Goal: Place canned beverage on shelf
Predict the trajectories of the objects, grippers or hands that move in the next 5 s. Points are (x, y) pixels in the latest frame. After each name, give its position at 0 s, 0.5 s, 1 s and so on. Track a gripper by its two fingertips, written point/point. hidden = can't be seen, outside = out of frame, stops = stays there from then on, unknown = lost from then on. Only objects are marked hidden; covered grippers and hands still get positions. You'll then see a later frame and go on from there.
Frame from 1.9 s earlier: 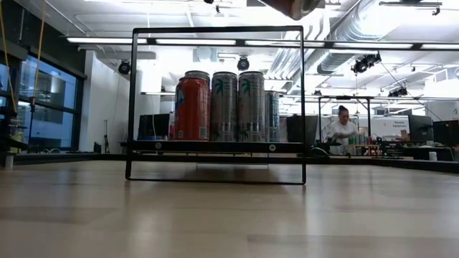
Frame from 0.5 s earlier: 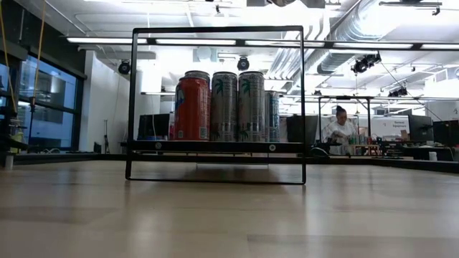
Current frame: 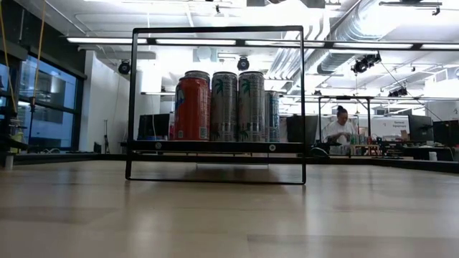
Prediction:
orange Fanta can: (271, 0) (251, 0) (234, 48) (221, 97) (223, 101) (223, 101) (223, 101) (223, 101) (221, 101) (220, 101) (228, 102)
robot's left gripper: outside outside (221, 30)/(222, 18) (229, 80)/(230, 75) (230, 82)/(232, 74) (234, 70)/(237, 58) outside outside outside stops
robot's right gripper: outside outside/(260, 0) outside/(310, 10) outside/(313, 8) outside/(312, 7) outside/(311, 6) outside/(304, 31) (216, 40)/(254, 69) (205, 58)/(245, 84) (199, 71)/(240, 96) (215, 84)/(256, 102)

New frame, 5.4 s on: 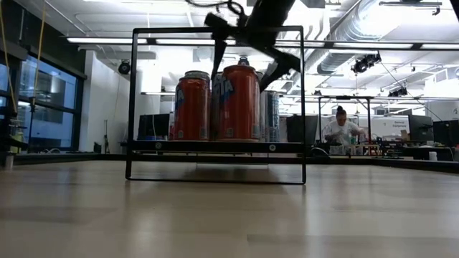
orange Fanta can: (239, 104) (239, 104) (239, 104) (239, 104) (239, 104) (238, 104) (238, 105) (236, 106) (233, 108) (229, 109) (226, 109)
robot's right gripper: (215, 82)/(252, 98) (233, 22)/(261, 42) (272, 24)/(295, 41) (362, 63)/(364, 64) (307, 80)/(307, 80) (260, 97)/(260, 97) (232, 97)/(232, 97) (221, 89)/(221, 89) (260, 90)/(260, 90) (249, 98)/(249, 98) (242, 101)/(242, 101)

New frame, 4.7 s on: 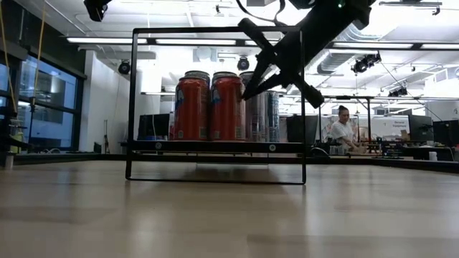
robot's left gripper: outside outside outside outside (138, 14)/(138, 14) (131, 42)/(131, 42) (132, 50)/(132, 50) stops
robot's right gripper: (244, 100)/(244, 100) (241, 97)/(241, 97) outside outside outside outside (349, 12)/(349, 12) (358, 34)/(358, 34) (357, 69)/(357, 69) (362, 91)/(362, 91) (362, 92)/(362, 92)

